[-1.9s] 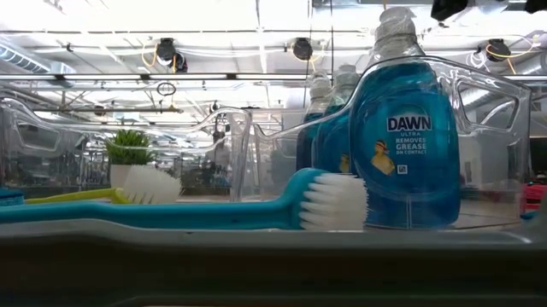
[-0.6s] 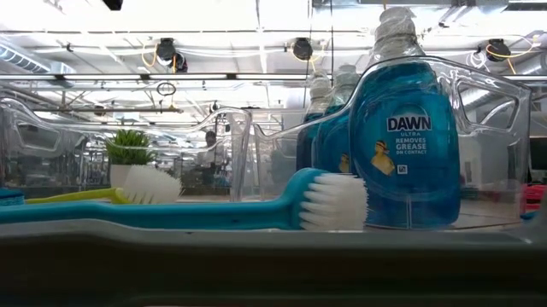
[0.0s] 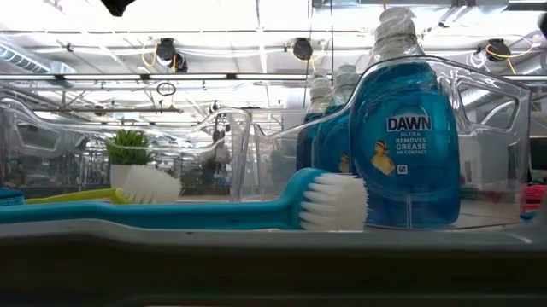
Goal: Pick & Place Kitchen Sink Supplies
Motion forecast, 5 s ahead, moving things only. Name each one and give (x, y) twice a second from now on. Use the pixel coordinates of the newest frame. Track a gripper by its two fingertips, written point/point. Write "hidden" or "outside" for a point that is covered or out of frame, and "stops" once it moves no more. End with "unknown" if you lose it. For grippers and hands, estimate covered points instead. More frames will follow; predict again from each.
red dish brush: (538, 196) (538, 196) (538, 175) (533, 68) (484, 11) (377, 13) (312, 51) (302, 71) (302, 69) (301, 69) (297, 75)
robot's right gripper: outside outside outside outside outside outside (304, 39)/(304, 41) (297, 45)/(299, 56) (298, 43)/(300, 56) (297, 42)/(299, 62) (296, 42)/(300, 69)

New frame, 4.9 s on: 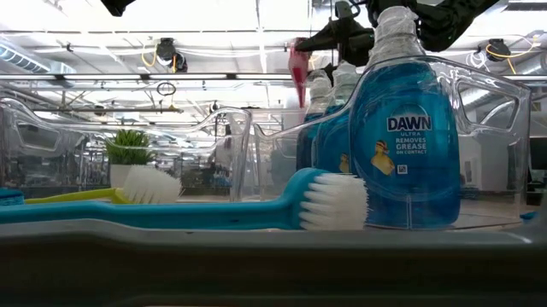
red dish brush: (299, 70) (288, 95) (276, 120) (267, 141) stops
robot's right gripper: (296, 42)/(300, 68) (296, 44)/(300, 69) (294, 30)/(294, 55) outside outside outside outside outside outside outside outside

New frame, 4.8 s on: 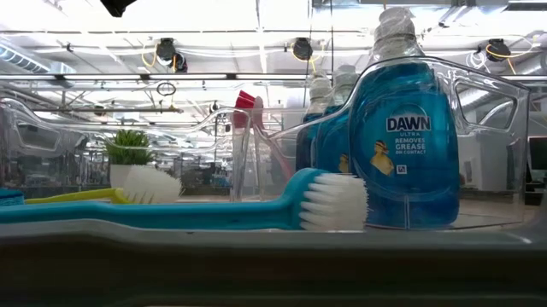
blue sponge: hidden hidden hidden hidden hidden hidden hidden hidden hidden (512, 41) (452, 11)
robot's right gripper: outside outside outside outside (517, 121)/(518, 121) outside outside outside outside (543, 25)/(541, 28) outside

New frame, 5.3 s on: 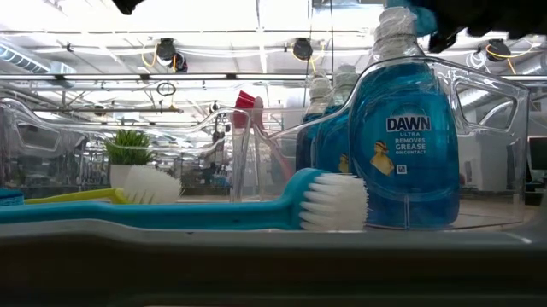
blue sponge: (411, 12) (396, 18) (408, 20) (409, 20) (410, 19) (410, 18) (331, 10) (227, 16) (163, 51) (148, 130) (159, 194)
robot's left gripper: outside outside (298, 4)/outside outside outside outside outside (222, 26)/(222, 25) (173, 71)/(174, 71) (164, 78)/(168, 77) (166, 76)/(169, 76)

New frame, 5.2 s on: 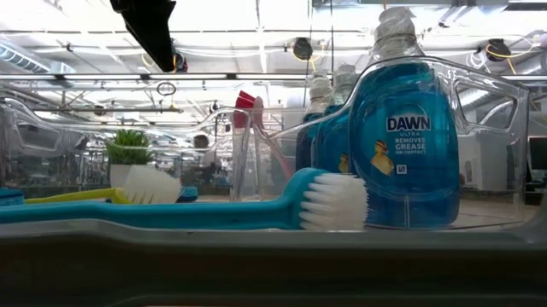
robot's left gripper: (168, 75)/(171, 76) (167, 74)/(168, 74) (166, 72)/(168, 72) (173, 71)/(176, 68) (173, 71)/(176, 68) (173, 71)/(176, 68) (215, 47)/(219, 33) outside outside outside outside
robot's right gripper: outside outside/(519, 28) outside outside outside outside outside outside outside outside outside

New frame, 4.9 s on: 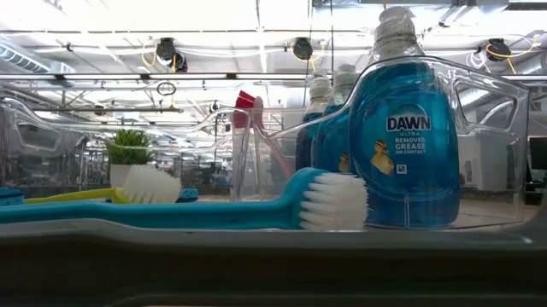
blue sponge: hidden hidden (174, 65) (120, 142) (88, 188) stops
robot's left gripper: outside outside (149, 58)/(149, 58) (89, 85)/(94, 82) outside outside outside outside outside outside outside

